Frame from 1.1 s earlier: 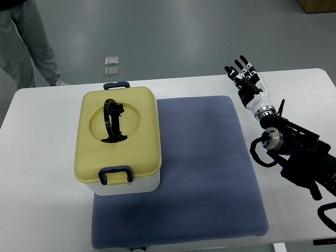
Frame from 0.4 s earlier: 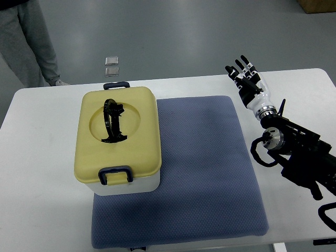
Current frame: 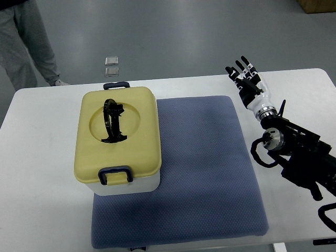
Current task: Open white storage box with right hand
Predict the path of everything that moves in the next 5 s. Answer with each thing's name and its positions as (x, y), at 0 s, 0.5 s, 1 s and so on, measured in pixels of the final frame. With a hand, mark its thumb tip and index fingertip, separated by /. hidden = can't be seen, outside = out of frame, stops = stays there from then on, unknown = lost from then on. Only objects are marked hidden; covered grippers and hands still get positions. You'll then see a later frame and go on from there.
yellow lid with black handle: (118, 133) (118, 133) (118, 133) (118, 133) (118, 133) (118, 133) (118, 133) (118, 134) (119, 135) (113, 119) (172, 81)
white and black robot hand: (227, 68)/(243, 57) (222, 63)/(237, 51) (155, 23)/(167, 0) (133, 67)/(106, 47) (117, 104)/(62, 88) (122, 113)/(82, 106) (124, 121)/(94, 121) (121, 125)/(97, 127) (120, 123)/(105, 129) (118, 103)/(102, 108) (180, 64)/(165, 65)

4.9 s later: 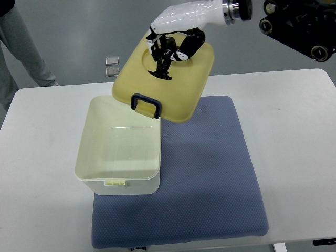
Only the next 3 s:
yellow lid with black handle: (164, 75) (203, 104) (209, 127) (208, 134) stops
white and black robot hand: (172, 58)/(156, 59) (211, 89)/(198, 89) (217, 117)/(205, 116) (215, 127)/(196, 122) (210, 123)/(181, 94) (209, 58)/(213, 15) (244, 60)/(264, 47)

